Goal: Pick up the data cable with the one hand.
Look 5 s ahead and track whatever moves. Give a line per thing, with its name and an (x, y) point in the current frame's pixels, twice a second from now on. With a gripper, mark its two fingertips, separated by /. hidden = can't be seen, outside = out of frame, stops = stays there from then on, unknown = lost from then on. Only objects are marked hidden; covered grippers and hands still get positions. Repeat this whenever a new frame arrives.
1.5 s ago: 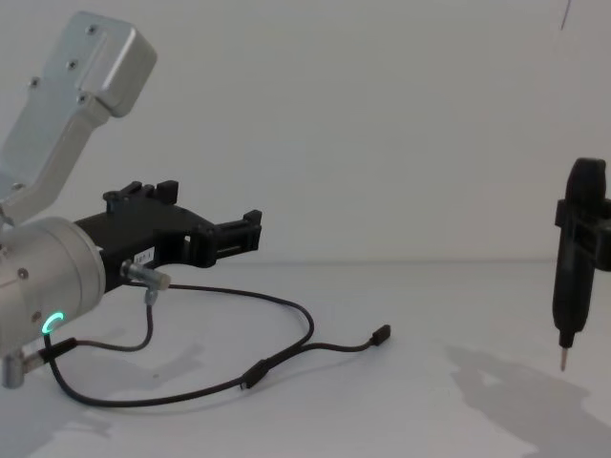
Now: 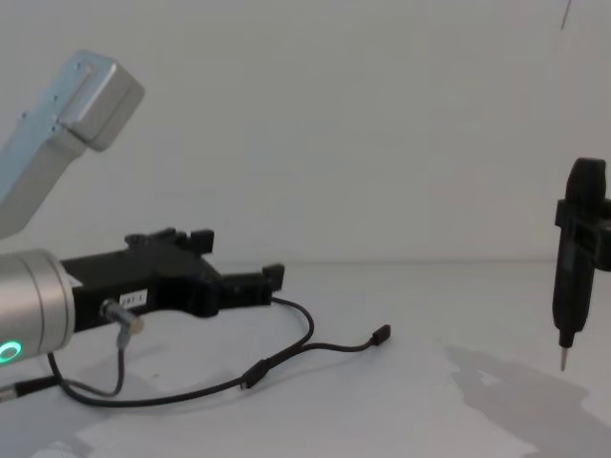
black data cable: (206, 338) (206, 338) (206, 338) (204, 333) (202, 328) (202, 322) (211, 316) (221, 309) stops
black test pen: (577, 254) (577, 254) (577, 254) (577, 254) (577, 254) (576, 253) (576, 251) (575, 249) (542, 197) (516, 163) (494, 142)
left gripper: (205, 241)/(276, 277) (240, 306)/(299, 349) (264, 321)/(313, 355) (273, 315)/(306, 339) (282, 310)/(298, 324) (288, 303)/(291, 309) (282, 289)/(285, 296) (277, 276)/(279, 283) stops
right gripper: (561, 214)/(585, 210) (561, 214)/(585, 210) (561, 214)/(585, 210) (561, 214)/(585, 210) (561, 214)/(585, 210) (561, 213)/(585, 209) (560, 211)/(584, 207) (559, 209)/(583, 205) (529, 154)/(553, 153) (505, 118)/(528, 120) (485, 96)/(508, 100)

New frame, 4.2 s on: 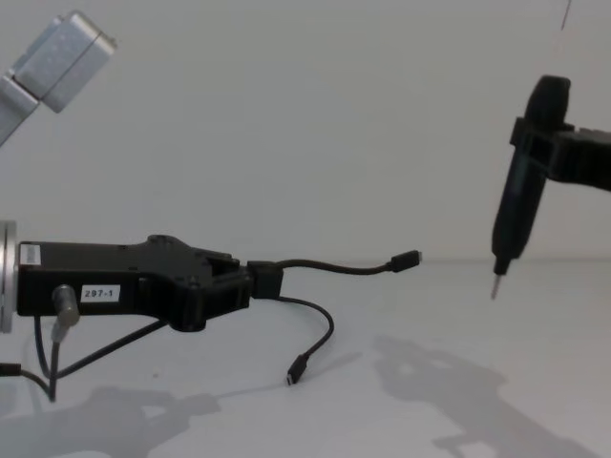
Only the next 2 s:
black test pen: (529, 176) (507, 155) (486, 134) (471, 131) (465, 136)
right gripper: (516, 132)/(540, 133) (497, 109)/(520, 112) (477, 87)/(500, 92) (463, 85)/(485, 90) (457, 90)/(479, 95)

